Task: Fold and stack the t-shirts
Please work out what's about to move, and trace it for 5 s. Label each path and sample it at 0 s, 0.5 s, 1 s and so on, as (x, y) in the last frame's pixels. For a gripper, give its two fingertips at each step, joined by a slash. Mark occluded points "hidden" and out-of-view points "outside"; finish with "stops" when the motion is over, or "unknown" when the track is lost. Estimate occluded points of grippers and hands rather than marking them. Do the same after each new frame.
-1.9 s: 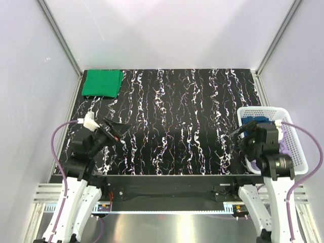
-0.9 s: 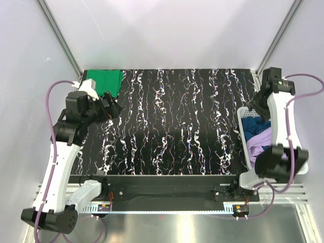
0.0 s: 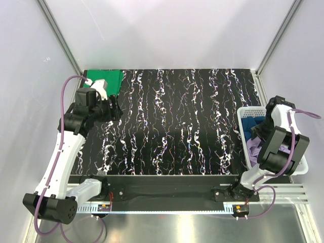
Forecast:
purple t-shirt: (268, 148) (265, 143) (239, 102) (185, 130) (173, 138) (173, 138) (173, 138) (171, 134) (184, 105) (217, 111) (184, 115)
robot's left gripper: (109, 113)/(122, 113) (110, 113)/(123, 112) (108, 106)/(120, 105) (102, 119)/(114, 116) (125, 133)/(133, 130) (129, 122)/(137, 119) (128, 118)/(138, 117) (122, 118)/(132, 117) (92, 113)/(107, 112) (82, 113)/(100, 113) (82, 110)/(101, 110)
robot's right gripper: (253, 140)/(259, 147) (270, 125)/(270, 125) (255, 53)/(255, 53) (176, 101)/(187, 106) (220, 122)/(226, 126) (221, 116)/(226, 120) (219, 115)/(224, 117) (214, 102)/(214, 102) (217, 37)/(217, 37) (228, 22)/(228, 22) (177, 23)/(177, 23)

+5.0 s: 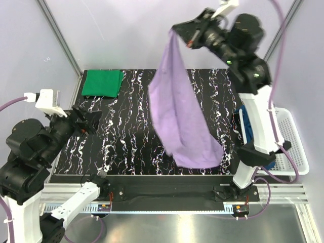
purple t-shirt: (181, 115) (167, 126) (167, 127) (167, 127) (167, 127) (167, 127) (167, 127) (166, 127) (165, 127) (161, 126) (146, 119)
robot's left gripper: (82, 109)/(101, 110) (98, 121)/(111, 119) (124, 121)/(136, 117) (115, 123)/(120, 118) (116, 119)/(120, 115) (114, 122)/(118, 117) (115, 123)/(118, 119) (116, 119)/(119, 116) (116, 117)/(116, 117) (101, 108)/(101, 108) (93, 81)/(93, 81)
robot's right gripper: (172, 27)/(172, 27) (149, 102)/(161, 103) (176, 144)/(186, 143) (167, 144)/(175, 142) (168, 147)/(175, 144) (170, 149)/(177, 147) (171, 149)/(176, 147) (169, 151)/(176, 148) (168, 153)/(170, 152) (190, 138)/(190, 138) (208, 106)/(208, 106)

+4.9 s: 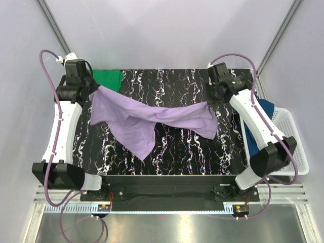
purple t-shirt: (147, 119) (144, 121) (145, 126) stops
robot's left gripper: (93, 85)/(93, 85) (88, 90)/(88, 90) (98, 102)/(98, 102) (92, 102)/(105, 98) (91, 128)/(104, 122) (94, 130)/(106, 124) (95, 129)/(108, 124) (97, 127)/(109, 122) stops
robot's right gripper: (210, 105)/(210, 105) (207, 118)/(207, 118) (204, 128)/(204, 128) (204, 116)/(211, 117) (194, 137)/(195, 137) (197, 134)/(199, 135) (198, 136)/(201, 138) (201, 136)/(203, 138) (199, 132)/(202, 135) (197, 135)/(200, 138) (198, 136)/(202, 139)

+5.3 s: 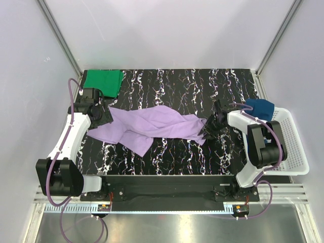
purple t-shirt: (145, 128) (145, 128) (145, 128) (145, 128) (146, 128) (146, 128) (146, 128) (146, 128) (146, 128) (143, 118) (130, 88)
robot's left gripper: (97, 127)/(110, 122) (97, 127)/(110, 122) (97, 130)/(109, 124) (91, 148)/(99, 138) (88, 147)/(93, 138) (85, 141)/(90, 134) (83, 137)/(88, 132) (84, 135)/(88, 131) (87, 130)/(87, 130) (73, 90)/(73, 90) (43, 28)/(43, 28)
robot's right gripper: (199, 135)/(202, 138) (200, 132)/(203, 135) (202, 136)/(202, 136) (200, 122)/(200, 122) (199, 123)/(199, 123) (199, 123)/(199, 123) (200, 123)/(200, 123) (200, 123)/(200, 123) (200, 124)/(200, 124) (203, 105)/(203, 105) (219, 61)/(219, 61)

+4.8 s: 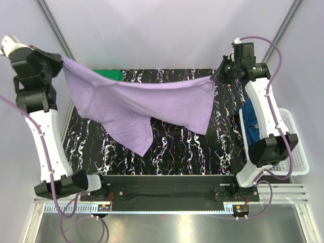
purple t-shirt: (137, 104) (127, 80) (131, 82) (135, 85) (119, 63) (121, 106) (139, 127) (158, 129) (158, 128) (158, 132) (158, 135)
robot's left gripper: (58, 54)/(58, 54) outside outside outside outside outside (72, 47)/(72, 47) (105, 68)/(105, 68) (111, 72)/(111, 72) (104, 79)/(104, 79) (104, 102)/(104, 102)
robot's right gripper: (212, 79)/(212, 79) (238, 32)/(238, 32) outside (229, 14)/(229, 14) (238, 34)/(238, 34) (246, 46)/(246, 46) (215, 80)/(215, 80) (206, 83)/(206, 83) (209, 81)/(209, 81) (211, 84)/(211, 84) (212, 100)/(212, 100)

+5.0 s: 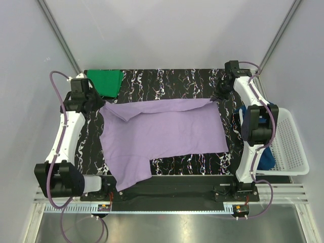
robot's left gripper: (104, 102)/(104, 102) (103, 110)/(103, 110) (102, 117)/(102, 117) (101, 126)/(103, 125) (96, 122)/(105, 116) (102, 114)/(108, 110) (100, 117)/(105, 113) (101, 109)/(105, 105) (101, 106)/(105, 103) (104, 107)/(105, 106) (104, 107)/(105, 106)
robot's right gripper: (212, 101)/(212, 101) (214, 104)/(214, 104) (215, 102)/(215, 102) (216, 108)/(217, 108) (211, 97)/(217, 100) (211, 98)/(216, 100) (214, 101)/(218, 103) (212, 100)/(216, 101) (215, 99)/(219, 101) (213, 101)/(215, 102) (214, 100)/(215, 101)

